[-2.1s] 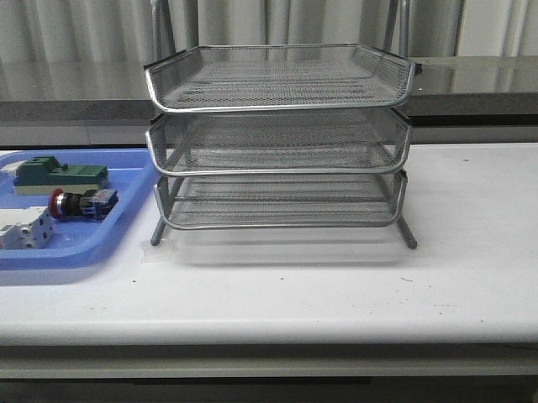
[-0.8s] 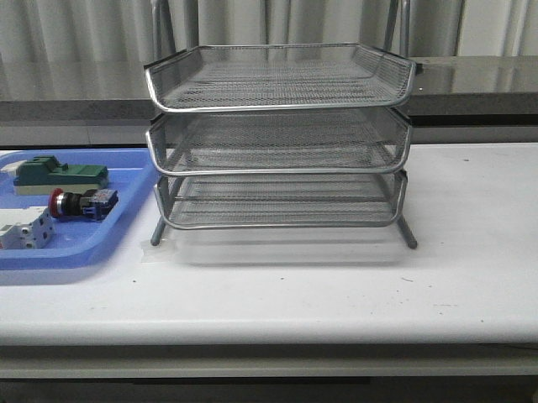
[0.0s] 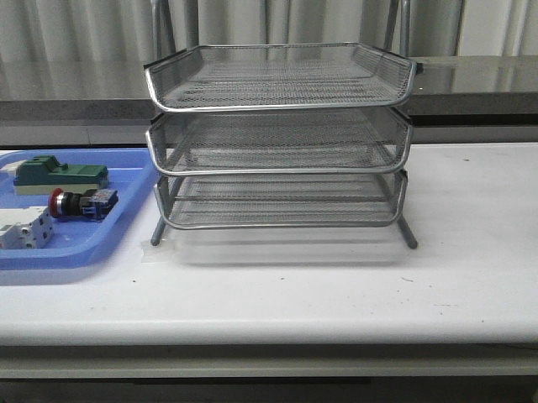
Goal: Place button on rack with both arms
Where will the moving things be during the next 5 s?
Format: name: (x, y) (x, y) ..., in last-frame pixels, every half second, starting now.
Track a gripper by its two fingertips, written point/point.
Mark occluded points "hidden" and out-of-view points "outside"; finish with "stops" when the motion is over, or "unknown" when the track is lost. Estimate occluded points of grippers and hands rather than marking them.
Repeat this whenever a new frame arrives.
silver wire mesh tray: (279, 142) (279, 142) (279, 142) (279, 142) (279, 142) (279, 155) (278, 176) (278, 185) stops
robot's right gripper: outside (499, 121)/outside (429, 153)/(459, 194) (383, 157)/(409, 195) (380, 178)/(390, 193) (387, 223)/(397, 238) (417, 289)/(430, 307) (419, 273)/(458, 320) (474, 242)/(520, 278) outside outside

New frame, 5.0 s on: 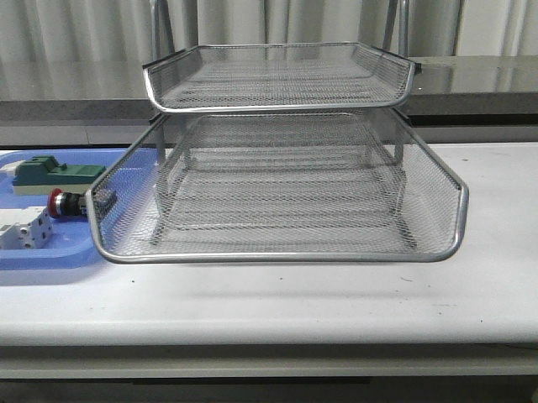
robot's left gripper: outside outside outside outside outside outside outside outside outside outside (48, 128)/(64, 153)

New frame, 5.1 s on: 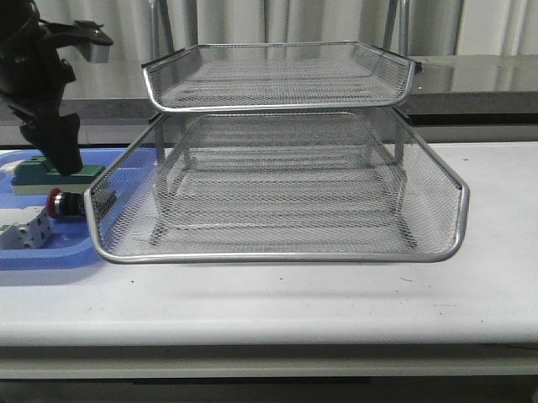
red push button switch: (82, 204) (82, 204) (82, 204) (82, 204) (82, 199) (77, 170) (60, 111) (55, 40) (126, 51) (240, 116) (269, 153)
robot's left gripper: (53, 144)/(65, 169) (71, 165)/(74, 191) (83, 178)/(84, 205) (88, 197)/(88, 223) (90, 208)/(91, 225) (87, 177)/(88, 187) (68, 119)/(75, 127) (39, 44)/(45, 51) (120, 10)/(123, 17) (241, 117)/(245, 129) (278, 159)/(285, 175)

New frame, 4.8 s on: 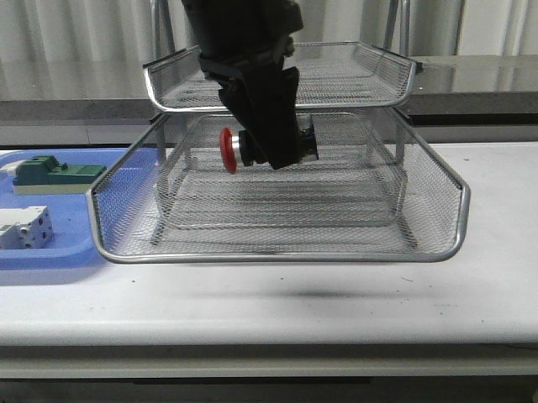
red push button switch: (269, 145) (270, 164) (272, 182) stops
robot's left gripper: (275, 144)/(282, 159) (274, 161)/(282, 181) (274, 154)/(284, 176) (265, 55)/(284, 64) outside outside outside stops

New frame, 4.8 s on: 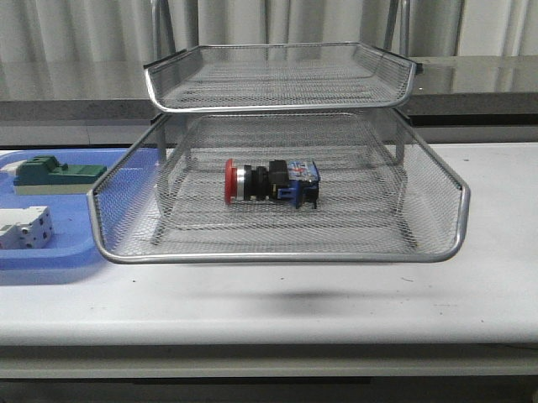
red push button switch: (272, 182) (272, 182) (272, 178) (272, 173) (272, 166) (272, 146) (272, 138) stops
silver wire mesh tray: (278, 186) (278, 186) (278, 182) (278, 177) (278, 170) (279, 153) (279, 147) stops
robot's right gripper: outside outside (427, 225)/(427, 225) (338, 348)/(338, 348) (295, 280)/(295, 280) (315, 228)/(315, 228) (312, 190)/(312, 190) (478, 49)/(478, 49) outside stops

